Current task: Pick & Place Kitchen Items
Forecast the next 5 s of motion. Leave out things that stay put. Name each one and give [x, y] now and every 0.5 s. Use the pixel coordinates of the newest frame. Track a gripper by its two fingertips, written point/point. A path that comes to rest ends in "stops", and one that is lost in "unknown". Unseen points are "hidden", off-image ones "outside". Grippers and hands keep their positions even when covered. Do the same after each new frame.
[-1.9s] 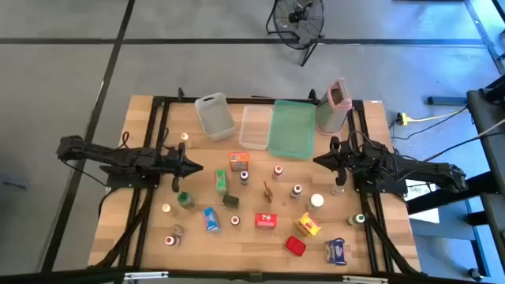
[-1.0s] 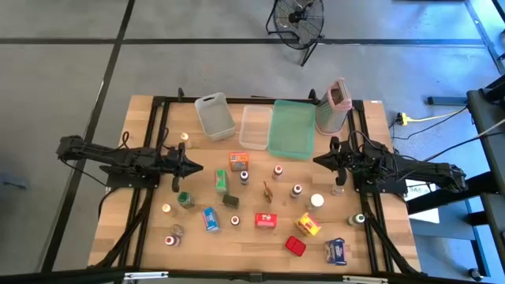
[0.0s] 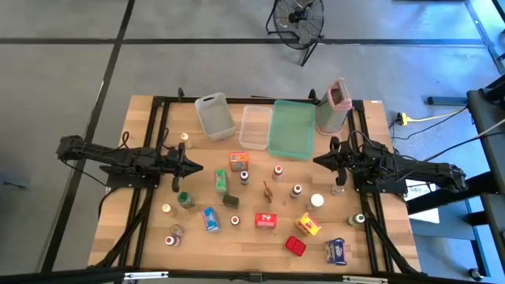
robot's left gripper: [204, 169]/[204, 169] [204, 169]/[204, 169] [204, 169]/[204, 169] [204, 169]/[204, 169] [204, 169]/[204, 169] [204, 168]/[204, 169] [201, 158]/[201, 159] [192, 140]/[189, 146] [184, 125]/[182, 134] [184, 119]/[187, 130] [171, 129]/[176, 138]
robot's right gripper: [313, 160]/[313, 160] [313, 160]/[313, 160] [313, 160]/[313, 160] [315, 159]/[315, 159] [341, 156]/[341, 156] [367, 151]/[367, 151] [360, 148]/[360, 148] [349, 145]/[347, 143] [365, 135]/[361, 130] [349, 134]/[344, 125] [345, 135]/[339, 126]

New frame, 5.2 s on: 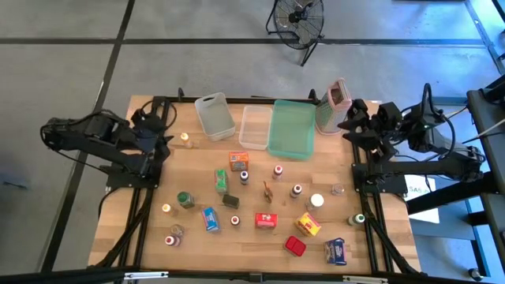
robot's left gripper: [169, 129]/[174, 137] [173, 138]/[178, 146] [178, 134]/[184, 141] [179, 134]/[186, 144] [178, 133]/[190, 139] [182, 135]/[194, 138] [181, 136]/[193, 139] stops
robot's right gripper: [341, 135]/[336, 126] [336, 135]/[332, 126] [337, 135]/[332, 125] [337, 135]/[332, 126] [334, 137]/[330, 127] [331, 137]/[327, 127] stops

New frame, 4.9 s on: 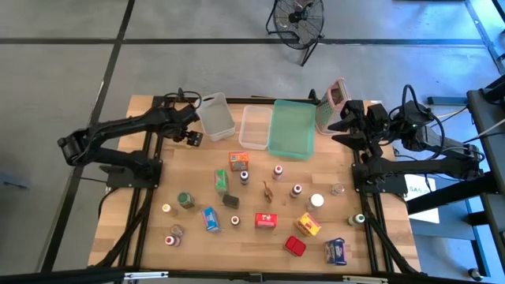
robot's left gripper: [180, 137]/[192, 141] [182, 137]/[194, 141] [185, 139]/[193, 141] [186, 142]/[192, 144] [191, 119]/[197, 122] [199, 92]/[205, 96] [204, 101]/[210, 105] [202, 105]/[207, 109] [202, 106]/[208, 109] [209, 100]/[214, 102] [207, 107]/[212, 109]
robot's right gripper: [331, 137]/[327, 128] [330, 137]/[326, 128] [328, 139]/[324, 130] [328, 139]/[324, 130] [328, 139]/[324, 130] [328, 139]/[324, 130] [327, 140]/[324, 131] [325, 140]/[321, 131] [323, 140]/[319, 131] stops

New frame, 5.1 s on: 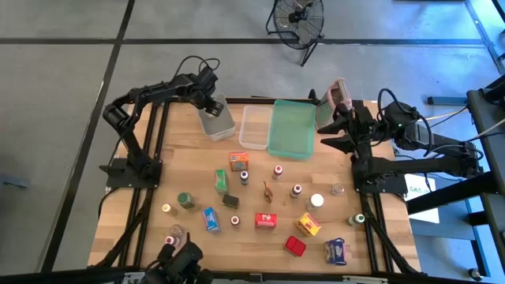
robot's left gripper: [207, 107]/[212, 110] [204, 106]/[209, 109] [203, 106]/[209, 109] [203, 106]/[210, 111] [202, 103]/[210, 108] [196, 104]/[205, 109] [197, 105]/[206, 111] [190, 112]/[199, 119] [197, 131]/[205, 139] [197, 135]/[206, 141] [205, 154]/[213, 163]
robot's right gripper: [319, 141]/[316, 132] [319, 141]/[316, 132] [319, 141]/[316, 132] [319, 141]/[316, 132] [319, 141]/[316, 132] [326, 143]/[320, 130] [344, 148]/[337, 134] [330, 177]/[322, 162] [334, 190]/[334, 175] [338, 202]/[337, 186] [338, 208]/[342, 189]

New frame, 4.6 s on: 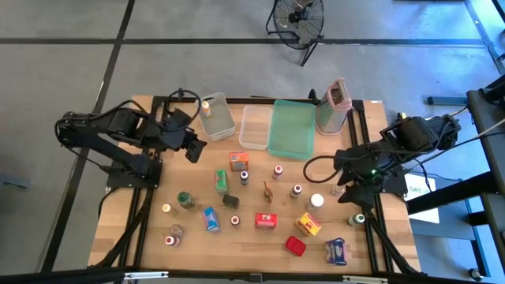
robot's left gripper: [198, 137]/[207, 144] [205, 158]/[213, 168] [201, 168]/[205, 181] [195, 178]/[196, 192] [191, 186]/[191, 200] stops
robot's right gripper: [339, 203]/[339, 186] [335, 206]/[343, 188] [320, 214]/[331, 195] [300, 229]/[314, 212] [301, 230]/[315, 214] [301, 231]/[315, 215] [303, 234]/[317, 218] [302, 234]/[315, 219] [303, 231]/[315, 219] [305, 229]/[312, 221] [307, 227]/[310, 223]

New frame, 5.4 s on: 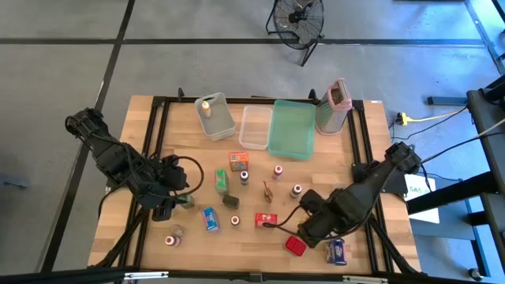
yellow box: hidden [288, 178] [286, 148] [286, 130] [287, 111] [284, 108] stops
robot's left gripper: [189, 187]/[187, 202] [192, 182]/[191, 196] [197, 170]/[198, 184] [200, 161]/[203, 173] [201, 158]/[205, 170] [203, 157]/[207, 168] [203, 156]/[208, 168] [203, 156]/[208, 168] [204, 154]/[208, 166] [204, 155]/[208, 167] [198, 160]/[198, 173]
robot's right gripper: [316, 222]/[319, 218] [294, 172]/[297, 167] [301, 111]/[303, 106] [299, 104]/[300, 100] [290, 108]/[290, 104] [287, 106]/[287, 102] [287, 107]/[288, 103] [286, 111]/[287, 103] [288, 110]/[290, 99] [291, 122]/[290, 112] [294, 156]/[294, 144]

